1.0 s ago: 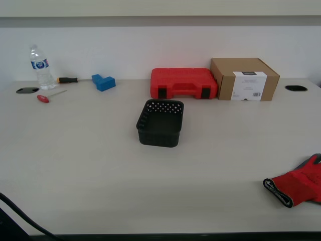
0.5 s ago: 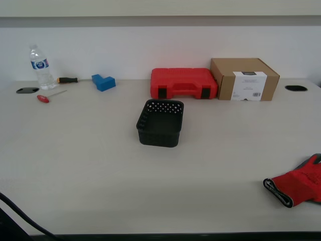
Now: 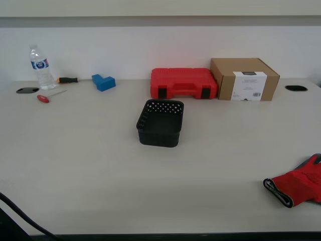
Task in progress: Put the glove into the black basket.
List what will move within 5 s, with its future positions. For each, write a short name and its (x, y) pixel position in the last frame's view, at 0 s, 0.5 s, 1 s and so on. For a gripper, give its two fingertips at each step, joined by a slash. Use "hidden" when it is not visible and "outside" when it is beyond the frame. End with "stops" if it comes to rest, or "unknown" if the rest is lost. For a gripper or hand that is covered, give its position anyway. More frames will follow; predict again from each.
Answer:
red and black work glove: (306, 182) (306, 182) (306, 182) (306, 182) (306, 182) (306, 182) (306, 182) (306, 182) (306, 182) (305, 182) (301, 175)
robot's right gripper: outside outside (312, 113)/(312, 113) (319, 118)/(319, 118) outside (316, 166)/(316, 166) (308, 150)/(308, 150) (299, 141)/(300, 141) (309, 164)/outside (305, 181)/outside (295, 173)/(309, 172)

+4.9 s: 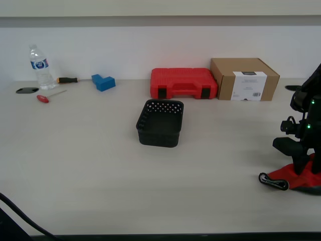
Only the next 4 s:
red and black work glove: (302, 177) (295, 169) (243, 109) (180, 96) (165, 104) (151, 116) stops
robot's right gripper: (295, 173)/(309, 172) (300, 171)/(300, 171) (272, 114)/(272, 114) (164, 86)/(165, 86) (160, 96)/(162, 96) (162, 65)/(166, 65) (174, 50)/(178, 51) stops

